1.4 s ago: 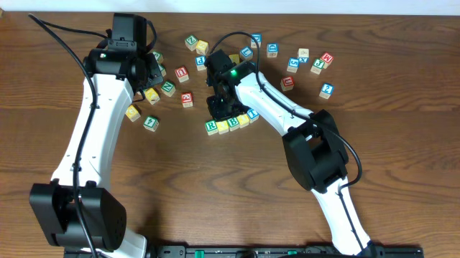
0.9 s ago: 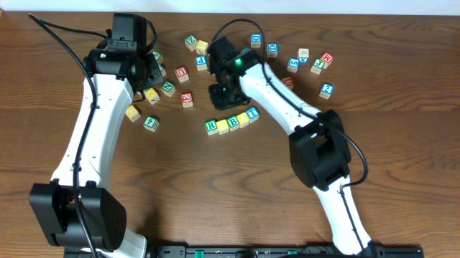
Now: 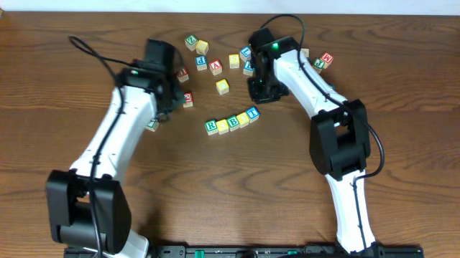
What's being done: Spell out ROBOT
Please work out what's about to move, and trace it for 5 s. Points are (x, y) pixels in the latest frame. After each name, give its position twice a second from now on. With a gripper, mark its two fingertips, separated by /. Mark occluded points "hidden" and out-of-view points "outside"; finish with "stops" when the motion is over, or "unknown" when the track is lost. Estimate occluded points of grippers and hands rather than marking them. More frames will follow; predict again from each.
robot's left gripper: (168, 104)/(169, 103) (193, 121)/(194, 121) (201, 125)/(202, 125) (206, 125)/(207, 125) (207, 121)/(208, 121) (203, 124)/(204, 124) (171, 98)/(178, 97) (131, 87)/(168, 78) stops
robot's right gripper: (260, 103)/(264, 102) (262, 110)/(266, 109) (262, 110)/(265, 109) (261, 112)/(264, 112) (263, 117)/(267, 116) (263, 117)/(269, 117) (285, 92)/(294, 93) (308, 88)/(350, 87) (328, 101)/(375, 100) (368, 76)/(421, 75) (348, 130)/(391, 129)

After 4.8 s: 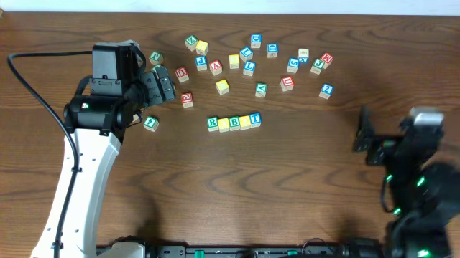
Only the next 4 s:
robot's left gripper: (131, 87)/(168, 79) (131, 87)/(168, 79) (131, 87)/(168, 79) (118, 91)/(156, 81) (75, 128)/(118, 116) (100, 156)/(139, 149) stops
robot's right gripper: (360, 111)/(407, 111) (332, 146)/(371, 144) stops

